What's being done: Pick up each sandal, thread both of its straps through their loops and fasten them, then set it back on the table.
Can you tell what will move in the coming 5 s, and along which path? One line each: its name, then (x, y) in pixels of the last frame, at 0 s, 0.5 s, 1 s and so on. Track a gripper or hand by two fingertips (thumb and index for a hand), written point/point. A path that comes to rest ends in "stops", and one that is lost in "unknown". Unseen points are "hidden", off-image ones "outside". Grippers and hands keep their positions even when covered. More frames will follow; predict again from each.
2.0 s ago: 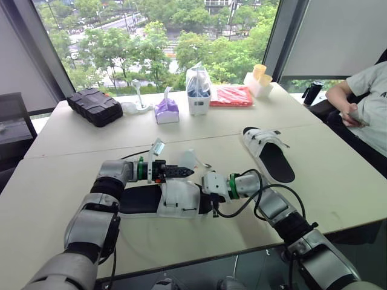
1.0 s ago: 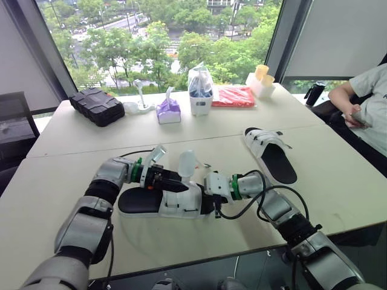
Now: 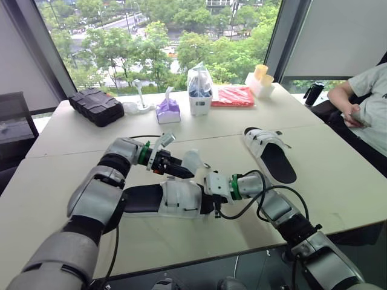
smartphone: (361, 121) (359, 120) (359, 120) (359, 120) (359, 120) (358, 120) (355, 120) stops
left gripper: (195, 176)/(189, 166) (212, 153)/(209, 155) (208, 136)/(203, 141) (201, 128)/(199, 133) (196, 155)/(194, 157) (202, 191)/(200, 187) (186, 232)/(196, 209) (181, 250)/(187, 224) (181, 262)/(178, 238) (200, 238)/(189, 227) (201, 233)/(198, 233)
human hand: (360, 109)/(362, 125) (357, 109)/(360, 124) (357, 109)/(359, 124) (357, 109)/(359, 124) (356, 109)/(358, 124) (356, 109)/(357, 125) (354, 109)/(355, 125) stops

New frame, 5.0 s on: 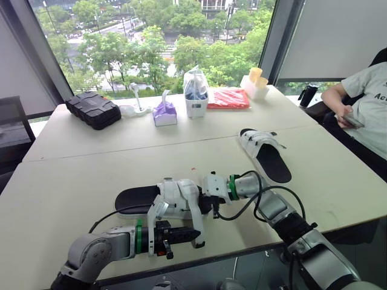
left gripper: (201, 233)/(198, 233) (190, 218)/(189, 219) (192, 192)/(190, 193) (190, 195)/(188, 196) (190, 198)/(188, 198) (189, 199)/(187, 200) (190, 204)/(188, 204) (190, 205)/(188, 205) (189, 212)/(188, 211) (187, 219)/(186, 210) (181, 230)/(180, 209)

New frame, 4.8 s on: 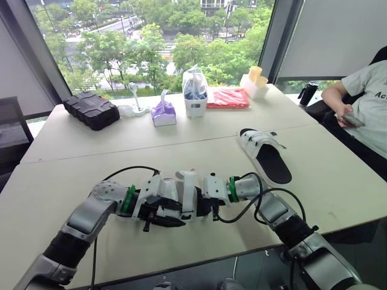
left gripper: (186, 224)/(184, 208) (174, 239)/(173, 210) (185, 254)/(179, 223) (197, 240)/(187, 215) (196, 226)/(192, 218) (189, 226)/(188, 224) (186, 229)/(185, 227) (184, 232)/(182, 229) (179, 239)/(177, 236) (176, 254)/(174, 251) (179, 265)/(177, 261)

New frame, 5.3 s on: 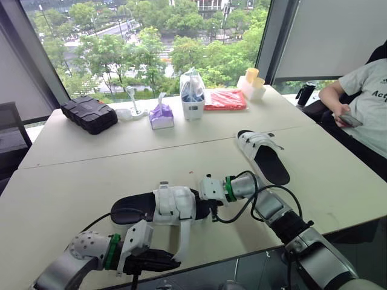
left gripper: (181, 263)/(179, 260) (196, 229)/(194, 226) (190, 201)/(187, 199) (191, 185)/(188, 184) (187, 159)/(184, 161) (187, 165)/(184, 164) (186, 170)/(184, 167) (186, 170)/(184, 168) (186, 164)/(184, 164) (184, 162)/(182, 163) (182, 170)/(180, 171)
right gripper: (189, 204)/(189, 207) (189, 202)/(189, 205) (189, 200)/(189, 203) (189, 199)/(189, 202) (189, 198)/(189, 201) (188, 198)/(188, 201) (187, 198)/(187, 201) (188, 197)/(188, 200) (190, 195)/(190, 198) stops

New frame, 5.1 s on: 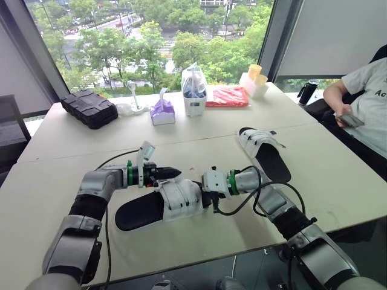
white sandal with black insole: (167, 205) (167, 205) (167, 205) (171, 203) (169, 204) (177, 205) (178, 170) (168, 161) (162, 153) stops
smartphone: (351, 120) (353, 121) (355, 122) (363, 122) (361, 120) (361, 120) (360, 121) (360, 121) (360, 121) (340, 109) (308, 91)
left gripper: (181, 172)/(180, 173) (181, 175)/(169, 167) (160, 172)/(149, 156) (158, 198)/(158, 172) (174, 202)/(178, 178) (191, 188)/(195, 183) (187, 155)/(190, 150) (171, 145)/(172, 139) (164, 138)/(158, 131) (173, 151)/(153, 138) (181, 169)/(156, 150)
right gripper: (192, 195)/(192, 198) (193, 195)/(193, 198) (194, 195)/(194, 198) (203, 190)/(203, 193) (233, 184)/(233, 186) (239, 169)/(239, 171) (238, 166)/(239, 167) (236, 163)/(236, 165) stops
human hand: (351, 111)/(349, 126) (352, 112)/(351, 127) (354, 112)/(353, 127) (363, 112)/(360, 127) (360, 110)/(358, 126) (362, 110)/(359, 126) (360, 111)/(357, 126) (360, 111)/(357, 126) (360, 111)/(357, 127) (338, 103)/(336, 114) (304, 89)/(304, 95)

